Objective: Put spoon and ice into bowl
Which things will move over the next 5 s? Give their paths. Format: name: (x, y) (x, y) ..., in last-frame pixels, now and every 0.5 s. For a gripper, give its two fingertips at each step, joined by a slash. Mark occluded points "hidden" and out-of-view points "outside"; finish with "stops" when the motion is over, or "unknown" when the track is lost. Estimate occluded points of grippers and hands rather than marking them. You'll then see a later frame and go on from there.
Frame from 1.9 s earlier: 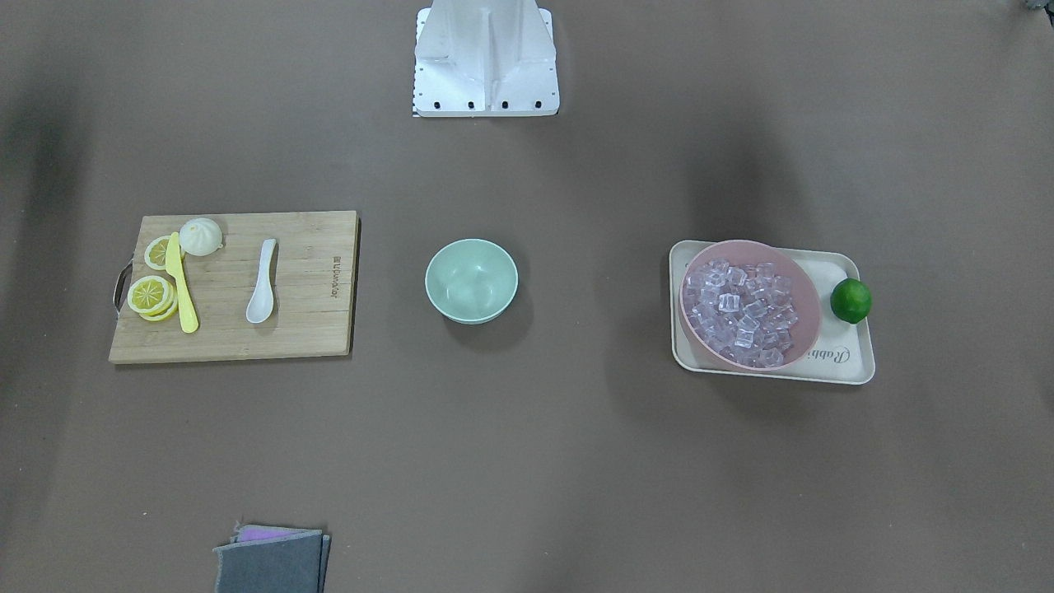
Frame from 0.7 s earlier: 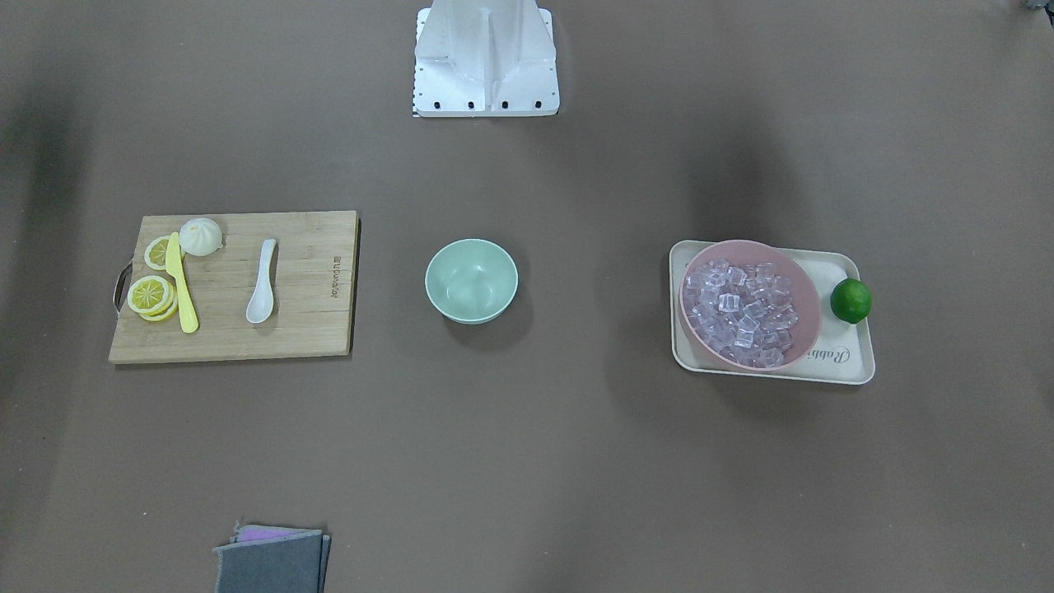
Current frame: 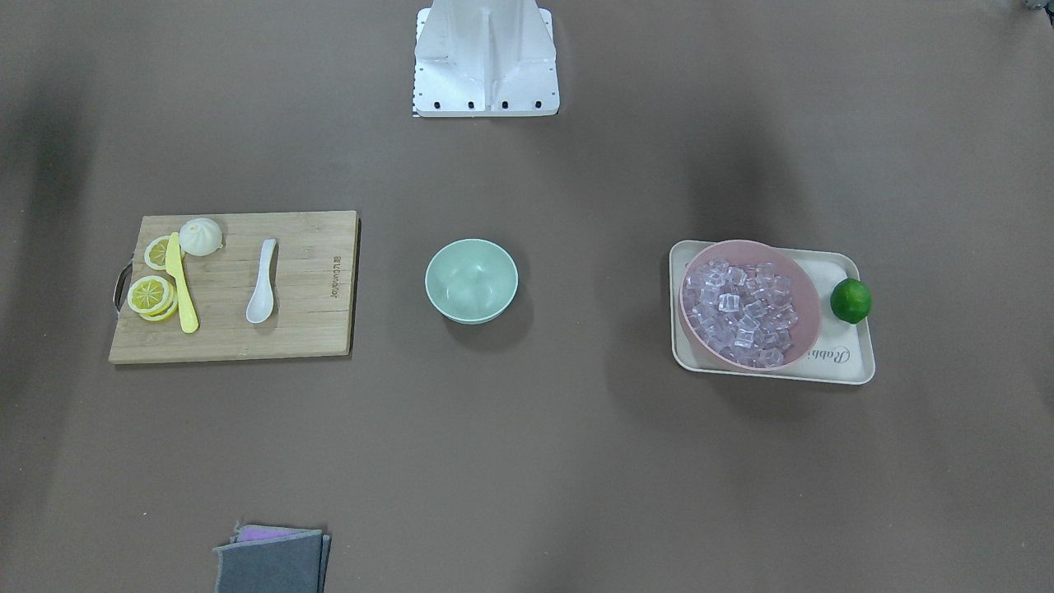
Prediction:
robot's left gripper: outside outside outside outside outside (1023, 262)/(952, 237) (850, 288)/(790, 253) (821, 317)/(759, 290) (795, 327)/(744, 307) (780, 336)/(742, 322) (776, 346)/(739, 332)
robot's right gripper: outside outside outside outside outside outside outside outside outside outside (7, 236)/outside

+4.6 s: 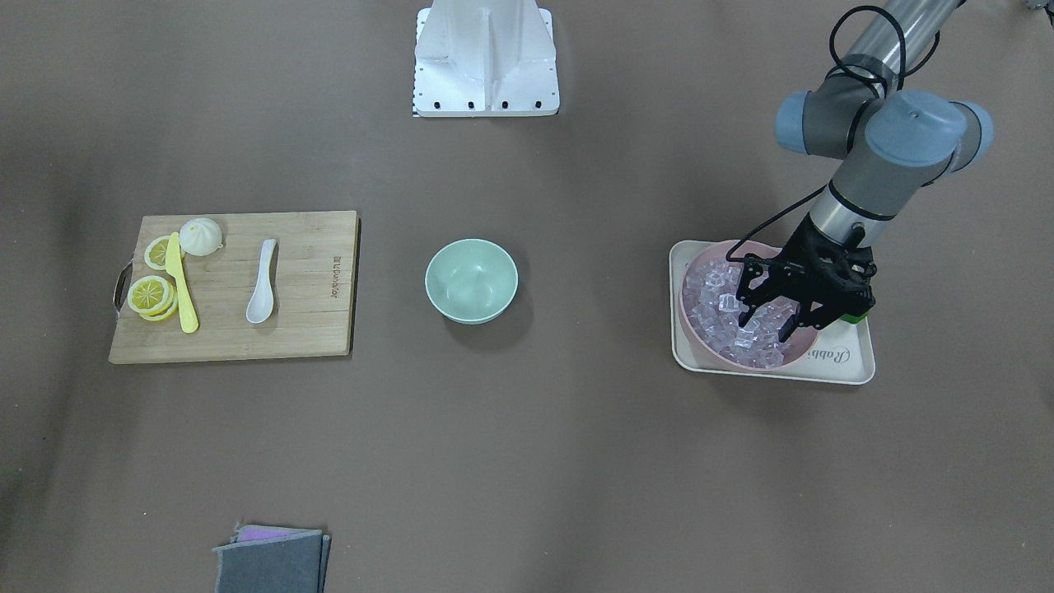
clear ice cube: (744, 336) (744, 336) (744, 336) (744, 334) (743, 331) (737, 321) (731, 311) (673, 296) (605, 283) (591, 279) (577, 275)
robot's left gripper: (778, 339)/(741, 325) (776, 346)/(738, 332) (760, 338)/(724, 325) (759, 336)/(727, 324) (748, 332)/(732, 326) (755, 329)/(738, 323) (751, 320)/(734, 313) (677, 304)/(660, 298) (606, 289)/(589, 282) (582, 283)/(565, 277) (581, 283)/(564, 277)
robot's right gripper: outside (11, 237)/outside (20, 240)/outside (22, 241)/outside (27, 242)/outside (65, 252)/outside (140, 258)/(74, 267) (232, 264)/(172, 265) (281, 269)/(224, 271) (285, 273)/(242, 275) (286, 279)/(260, 280)

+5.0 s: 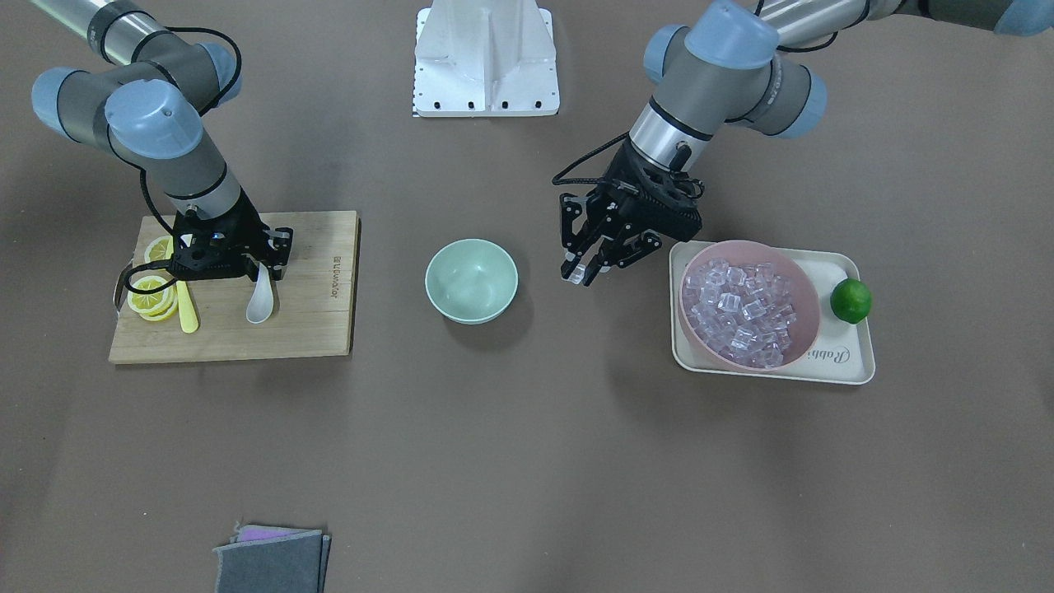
white ceramic spoon: (262, 285) (260, 286) (272, 283) (283, 279) (301, 273) (340, 257) (394, 252) (458, 255) (475, 269) (486, 278) (486, 277)
clear ice cube: (576, 275) (571, 275) (532, 276) (492, 276) (465, 279) (474, 288) (478, 292) (477, 291) (471, 288) stops
robot's left gripper: (581, 283)/(564, 277) (580, 282)/(563, 276) (517, 259)/(501, 253) (468, 276)/(452, 271) (480, 283)/(447, 274) (535, 265)/(473, 242) (714, 283)/(644, 254) (942, 295)/(862, 264) (993, 294)/(912, 264) (997, 298)/(917, 269) (1003, 298)/(923, 269)
robot's right gripper: (285, 279)/(261, 280) (276, 281)/(265, 281) (284, 274)/(272, 275) (301, 272)/(289, 272) (316, 263)/(304, 264) (347, 251)/(336, 252) (419, 234)/(408, 234) (473, 250)/(462, 250) (492, 262)/(478, 261) (497, 246)/(444, 247) (368, 245)/(301, 256)

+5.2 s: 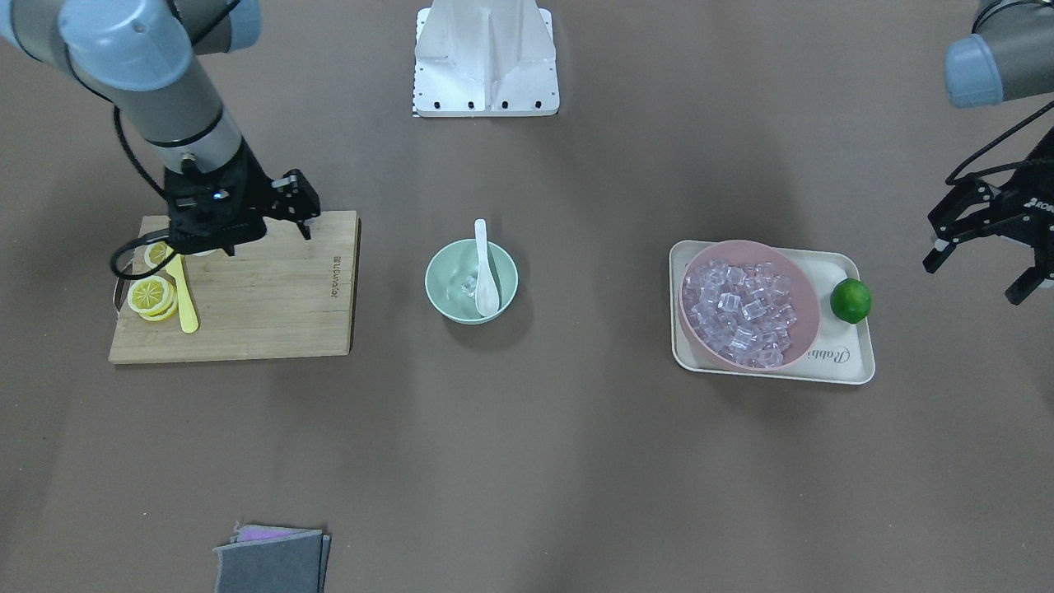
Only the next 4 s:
robot's left gripper: (1008, 301)/(930, 272) (1033, 307)/(961, 287) outside/(1047, 270) outside outside outside outside stops
robot's right gripper: (307, 241)/(238, 254) (174, 255)/(96, 261) (17, 268)/outside outside outside outside outside stops

